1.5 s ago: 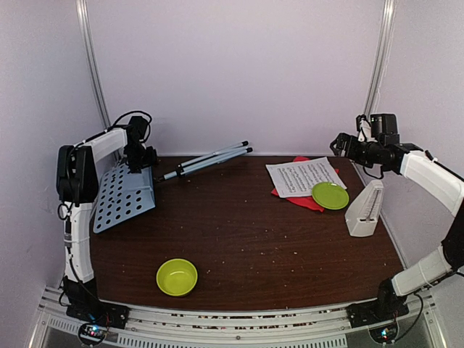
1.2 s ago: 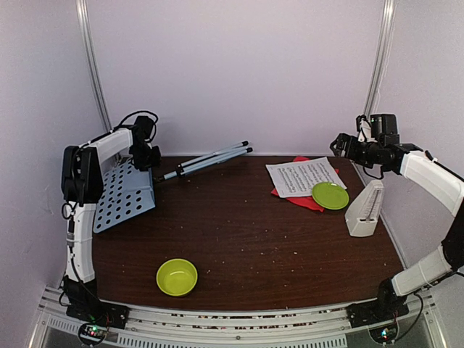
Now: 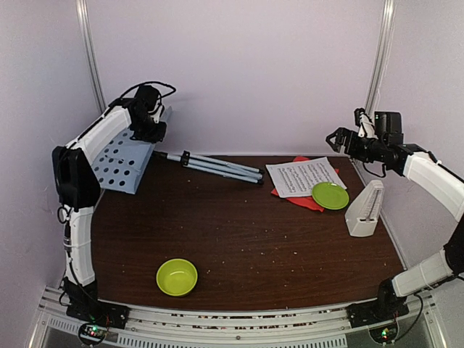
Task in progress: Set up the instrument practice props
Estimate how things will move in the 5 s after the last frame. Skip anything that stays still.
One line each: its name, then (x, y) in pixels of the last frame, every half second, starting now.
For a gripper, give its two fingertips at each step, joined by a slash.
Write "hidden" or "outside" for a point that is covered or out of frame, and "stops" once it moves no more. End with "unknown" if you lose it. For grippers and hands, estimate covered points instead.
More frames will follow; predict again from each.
light blue music stand: (158, 157) (165, 114) (202, 102) (241, 92) (257, 101) (254, 103) (254, 101) (256, 100) (258, 100) (259, 92) (259, 82)
robot's left gripper: (158, 140)/(158, 140) (173, 107)/(173, 107) (202, 101)/(202, 101) (229, 94)/(229, 94) (246, 113)/(246, 113) (242, 117)/(242, 117) (239, 114)/(239, 115) (243, 119)/(243, 120) (242, 106)/(242, 112) (190, 51)/(205, 83) (174, 116)/(194, 138)
robot's right gripper: (327, 139)/(348, 147) (319, 133)/(337, 140) (307, 118)/(320, 126) (278, 112)/(283, 121) (263, 121)/(261, 130) (254, 146)/(255, 149) (247, 140)/(247, 141) (237, 142)/(236, 142) (236, 132)/(235, 132) (235, 119)/(236, 120) (239, 109)/(241, 110)

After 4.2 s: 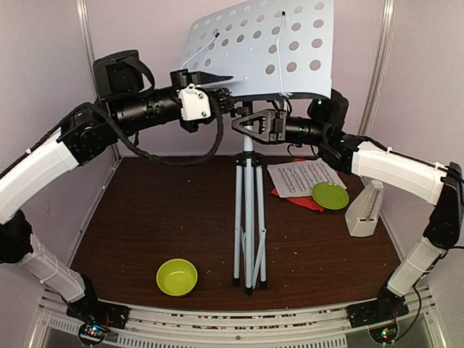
light blue music stand: (259, 98) (259, 88) (259, 79) (263, 72) (269, 73) (272, 83) (274, 98) (265, 99) (259, 104) (256, 103) (254, 102)
robot's left gripper: (230, 77)/(234, 100) (166, 61)/(187, 90) (187, 141)/(206, 160) (226, 166)/(241, 179) (245, 165)/(252, 172) (242, 169)/(245, 172) (234, 173)/(236, 177) (231, 173)/(234, 176) stops
robot's right gripper: (234, 122)/(234, 123) (237, 117)/(239, 118) (240, 101)/(242, 102) (244, 83)/(245, 84) (243, 82)/(244, 83) (241, 96)/(243, 94) (238, 118)/(240, 115) (233, 121)/(235, 117) (226, 129)/(231, 122) (238, 146)/(245, 136) (257, 186)/(267, 175)

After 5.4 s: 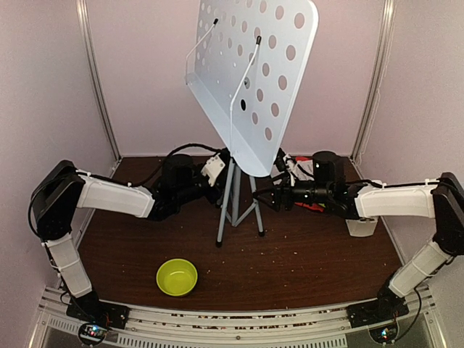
light blue music stand: (250, 99) (249, 96) (242, 91) (233, 91) (223, 89) (207, 84) (204, 87) (204, 91) (203, 92) (204, 92) (209, 94)
robot's left gripper: (229, 174)/(231, 177) (228, 174)/(230, 177) (221, 174)/(224, 177) (214, 175)/(217, 178) (204, 173)/(207, 176) (189, 170)/(192, 173) (188, 176)/(192, 178) (185, 184)/(191, 186) (172, 210)/(186, 218) (156, 201)/(174, 207) (160, 202)/(177, 208)
robot's right gripper: (254, 194)/(263, 185) (248, 189)/(252, 184) (246, 188)/(247, 186) (246, 187)/(247, 185) (237, 181)/(239, 179) (243, 177)/(251, 165) (234, 204)/(246, 190) (208, 218)/(222, 208) (199, 227)/(214, 218) (204, 229)/(213, 224) (207, 228)/(209, 227)

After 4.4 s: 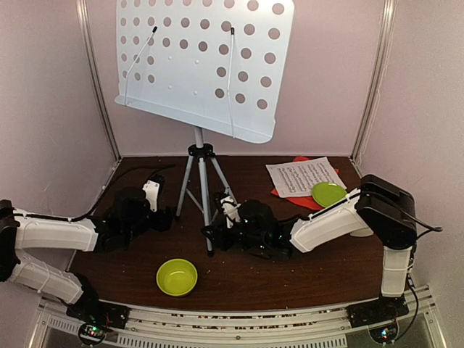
light blue music stand: (203, 92) (209, 94) (214, 96) (217, 97) (212, 92) (203, 93) (204, 86) (200, 81) (201, 82) (199, 80) (200, 75)
robot's left gripper: (158, 202)/(176, 208) (159, 202)/(175, 207) (173, 207)/(186, 215) (191, 201)/(198, 209) (194, 213)/(196, 216) (191, 220)/(193, 223) (185, 205)/(187, 207) (184, 199)/(187, 201) (182, 209)/(184, 212) (182, 201)/(185, 203) (182, 195)/(185, 196)
robot's right gripper: (203, 229)/(213, 224) (207, 227)/(208, 226) (220, 235)/(222, 233) (231, 237)/(233, 235) (243, 236)/(245, 233) (249, 241)/(251, 239) (239, 217)/(241, 216) (241, 207)/(243, 205) (252, 216)/(254, 214) (247, 206)/(249, 204) (249, 199)/(251, 198)

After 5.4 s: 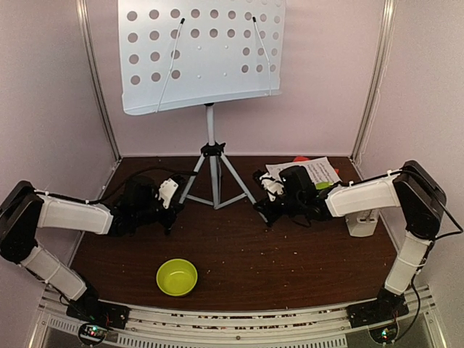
light blue music stand: (201, 78) (193, 75) (194, 73) (196, 72) (198, 72) (208, 77) (215, 86) stops
robot's left gripper: (179, 204)/(181, 206) (174, 197)/(177, 199) (176, 193)/(179, 195) (176, 189)/(178, 191) (176, 188)/(179, 190) (181, 192)/(183, 194) (184, 204)/(186, 207) (182, 206)/(187, 211) (155, 185)/(178, 197) (139, 188)/(164, 191) (132, 188)/(159, 188)
robot's right gripper: (258, 206)/(260, 205) (264, 205)/(264, 205) (258, 197)/(264, 195) (237, 188)/(250, 183) (232, 194)/(236, 192) (238, 207)/(240, 206) (242, 225)/(244, 223) (244, 230)/(250, 225) (252, 211)/(270, 199) (281, 166)/(307, 158) (269, 168)/(295, 161)

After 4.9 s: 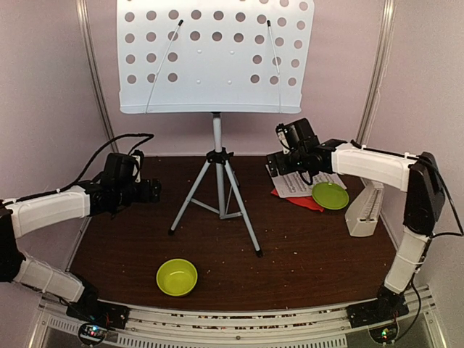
white sheet music page: (305, 178) (305, 178) (305, 178) (303, 179) (303, 181) (295, 187) (288, 196) (287, 204) stops
red paper sheet: (307, 184) (307, 184) (307, 184) (308, 184) (308, 186) (300, 192) (292, 201) (289, 211) stops
robot's left gripper: (134, 187)/(160, 187) (131, 191)/(157, 191) (130, 191)/(156, 191) (131, 190)/(157, 191) (130, 189)/(157, 190) (127, 188)/(154, 188) (125, 187)/(152, 188) stops
robot's right gripper: (271, 164)/(298, 157) (265, 180)/(288, 170) (272, 186)/(291, 174) (285, 190)/(300, 178) (291, 196)/(297, 191) (290, 204)/(296, 202) (291, 225)/(295, 224) (277, 223)/(290, 215) (263, 224)/(276, 213) (254, 225)/(266, 217) (260, 221)/(263, 220)

